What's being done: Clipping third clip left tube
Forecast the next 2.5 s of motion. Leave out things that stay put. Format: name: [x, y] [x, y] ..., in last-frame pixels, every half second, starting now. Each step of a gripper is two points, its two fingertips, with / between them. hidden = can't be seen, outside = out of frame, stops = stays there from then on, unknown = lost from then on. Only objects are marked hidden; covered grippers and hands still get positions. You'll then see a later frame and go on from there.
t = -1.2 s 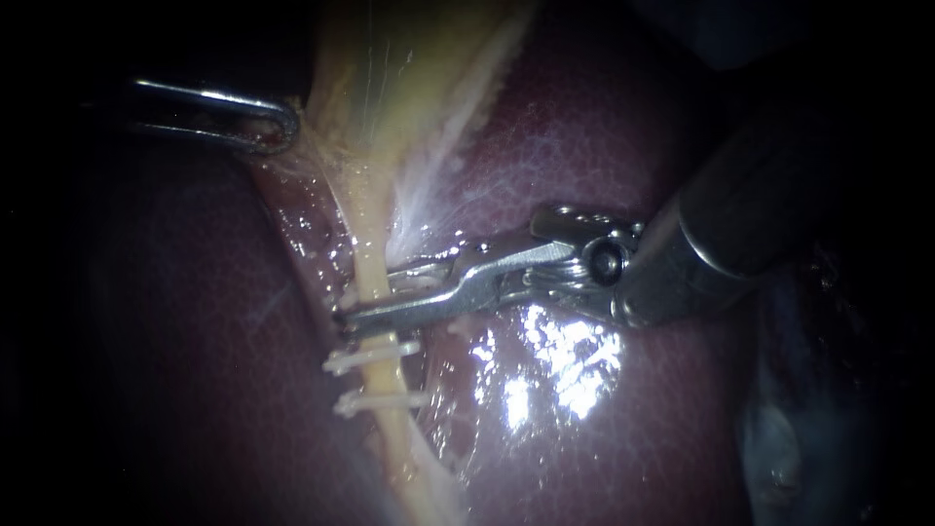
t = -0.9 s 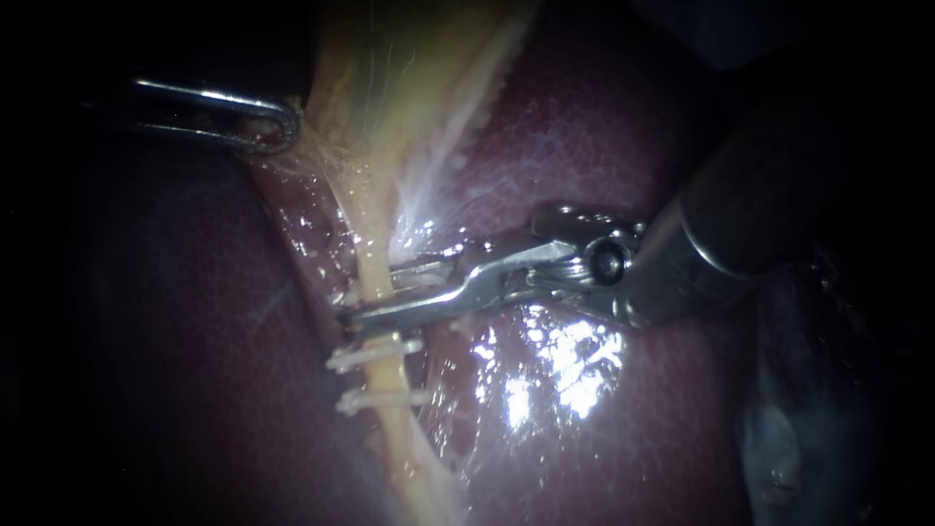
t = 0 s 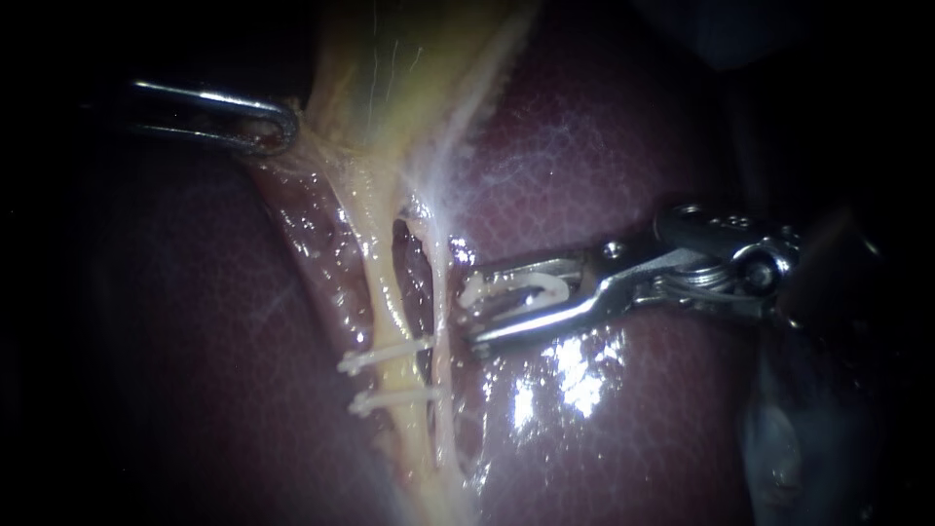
white surgical clip: [513, 298] [478, 274] [446, 276] [402, 277] [373, 262] [372, 248]
right gripper: [473, 342]/[463, 279] [430, 315]/[428, 249] [396, 313]/[400, 258] [351, 309]/[354, 264] [321, 291]/[321, 253] [316, 268]/[319, 245]

